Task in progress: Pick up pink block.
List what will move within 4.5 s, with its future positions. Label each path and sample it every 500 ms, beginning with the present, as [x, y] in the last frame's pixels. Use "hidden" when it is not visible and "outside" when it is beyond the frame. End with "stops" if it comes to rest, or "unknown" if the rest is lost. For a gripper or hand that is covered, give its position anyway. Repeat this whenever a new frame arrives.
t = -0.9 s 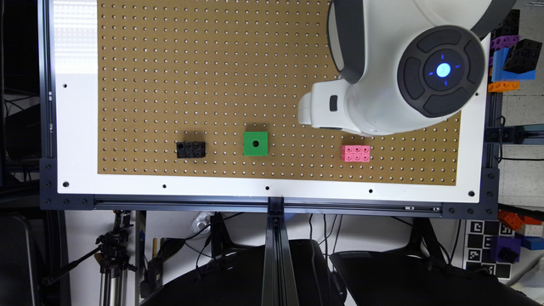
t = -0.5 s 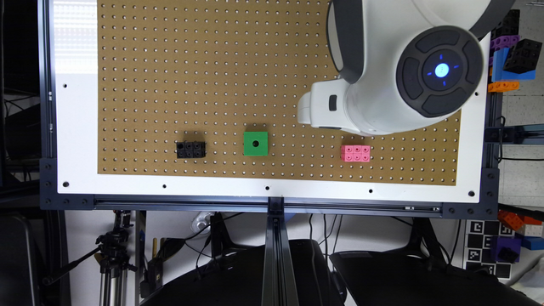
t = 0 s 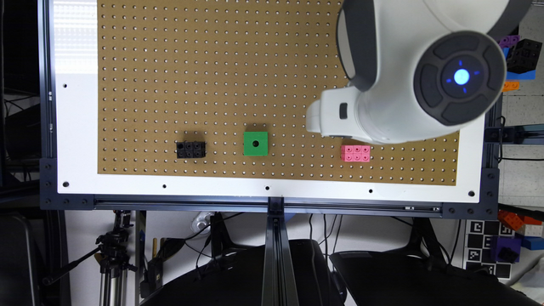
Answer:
gripper: [351, 128] [372, 154] [369, 154] [364, 155] [359, 154] [359, 155] [357, 155] [357, 155] [357, 154] [364, 155]

